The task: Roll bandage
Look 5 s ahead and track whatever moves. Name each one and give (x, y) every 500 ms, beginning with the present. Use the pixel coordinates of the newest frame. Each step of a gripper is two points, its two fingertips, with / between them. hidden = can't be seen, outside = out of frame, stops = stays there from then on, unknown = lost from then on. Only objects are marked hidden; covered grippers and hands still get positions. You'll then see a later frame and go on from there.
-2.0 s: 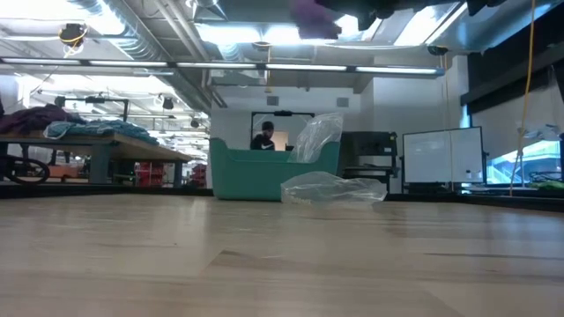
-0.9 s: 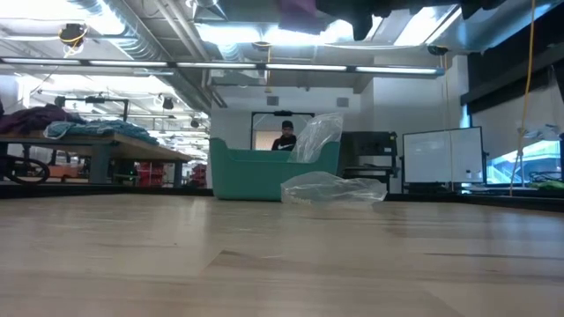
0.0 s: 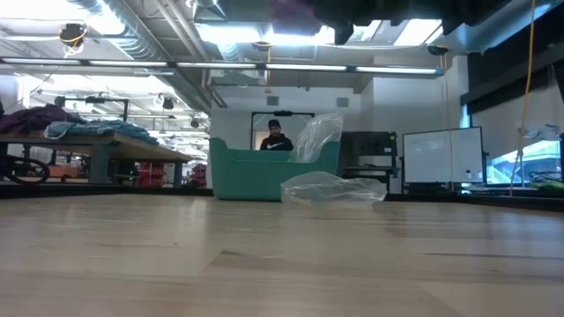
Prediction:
purple bandage: (296, 15) (299, 9) hidden hidden hidden hidden hidden hidden hidden (314, 0) (308, 1)
robot's right gripper: outside/(288, 2) outside outside outside outside outside outside outside outside outside outside

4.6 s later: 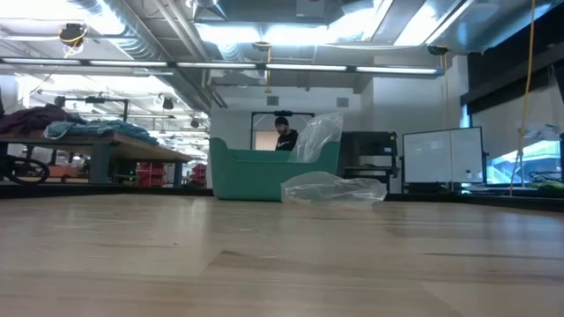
purple bandage: (314, 0) (307, 2) (297, 9) (287, 19) (282, 28) hidden hidden hidden hidden hidden hidden
robot's left gripper: outside outside (294, 9)/(294, 9) (286, 21)/(286, 20) (285, 23)/(285, 23) outside outside outside outside outside outside
robot's right gripper: outside outside outside/(290, 9) outside (298, 18)/(298, 30) (338, 5)/(330, 22) outside outside (291, 4)/(290, 5) outside outside

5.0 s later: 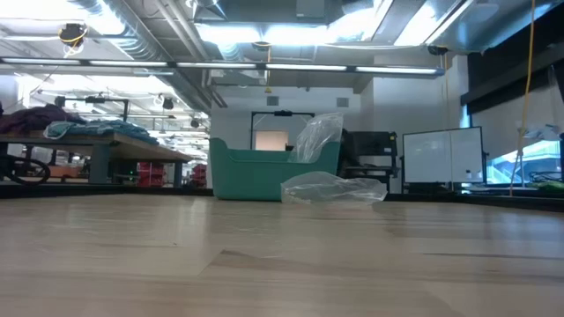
robot's right gripper: outside outside outside outside outside outside outside (314, 5)/(314, 8) outside outside outside

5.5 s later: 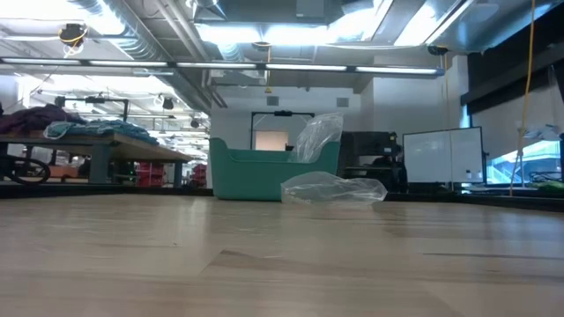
robot's right gripper: outside outside outside (294, 7)/(294, 8) (299, 19)/(299, 20) outside outside outside outside outside outside

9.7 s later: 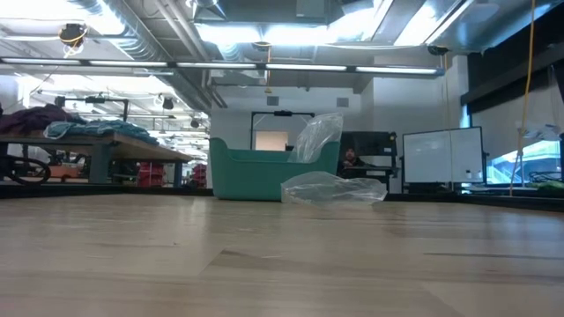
robot's right gripper: outside outside outside outside (300, 6)/(300, 6) outside outside outside outside outside outside

